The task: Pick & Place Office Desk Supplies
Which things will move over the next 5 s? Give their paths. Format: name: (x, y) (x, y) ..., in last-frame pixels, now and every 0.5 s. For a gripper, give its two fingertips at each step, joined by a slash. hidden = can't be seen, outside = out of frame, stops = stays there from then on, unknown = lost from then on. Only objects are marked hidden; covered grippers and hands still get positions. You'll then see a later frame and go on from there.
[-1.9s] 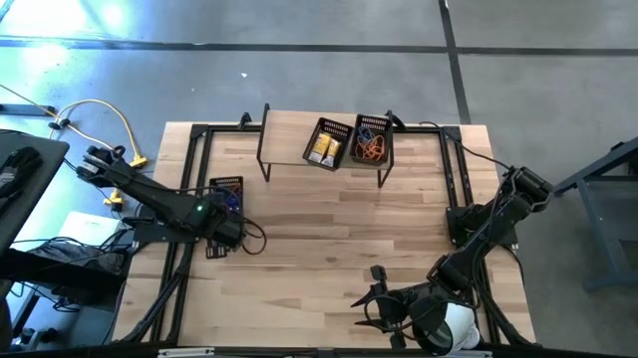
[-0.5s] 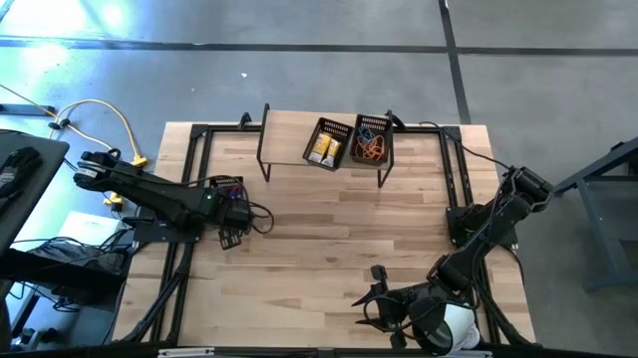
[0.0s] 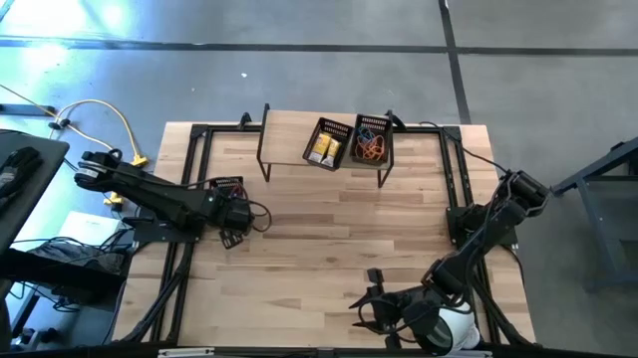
black basket of blue, red and purple bands: (225, 202) (225, 202) (227, 203) (244, 214) (266, 202) (280, 158) (289, 130) (292, 126) (291, 130) (289, 135) (287, 135)
robot's left gripper: (226, 214)/(232, 226) (224, 214)/(228, 225) (225, 222)/(225, 223) (239, 235)/(239, 235) (256, 238)/(256, 238) (277, 177)/(277, 177) (286, 154)/(286, 154) (278, 148)/(278, 148) (279, 156)/(279, 156) stops
robot's right gripper: (352, 324)/(349, 310) (352, 324)/(349, 310) (352, 324)/(349, 310) (352, 324)/(349, 310) (351, 324)/(349, 310) (348, 316)/(347, 302) (346, 315)/(346, 301) stops

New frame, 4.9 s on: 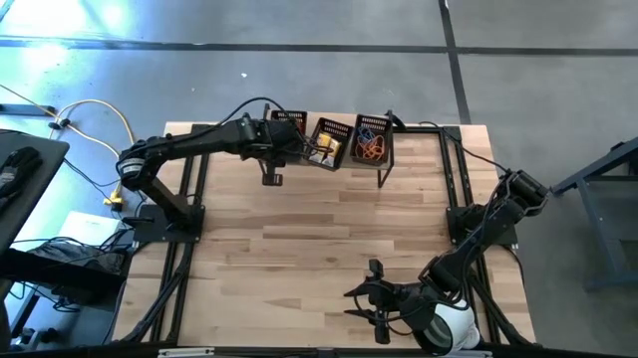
robot's left gripper: (283, 155)/(283, 156) (282, 152)/(282, 153) (282, 152)/(282, 153) (284, 157)/(284, 158) (282, 152)/(282, 153) (283, 154)/(283, 155) (284, 156)/(284, 157) (284, 154)/(284, 158) (282, 145)/(282, 155) (285, 148)/(286, 159) (278, 164)/(278, 174)

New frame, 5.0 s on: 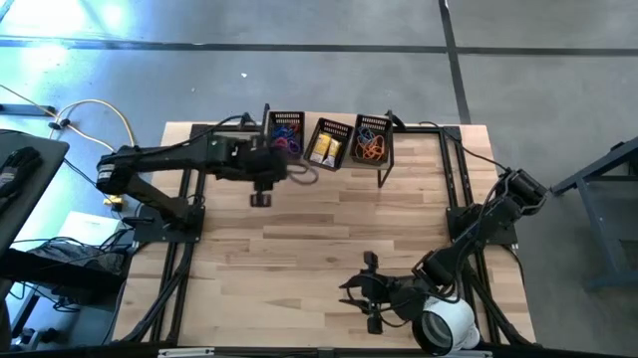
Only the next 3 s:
robot's left gripper: (278, 164)/(278, 174) (247, 180)/(247, 180) (222, 184)/(222, 184) (228, 193)/(228, 193) (246, 218)/(246, 218) (250, 228)/(250, 228) (254, 225)/(254, 225)
robot's right gripper: (340, 301)/(340, 290) (368, 258)/(368, 258) (400, 224)/(400, 224) (398, 229)/(398, 229) (393, 229)/(393, 229) stops

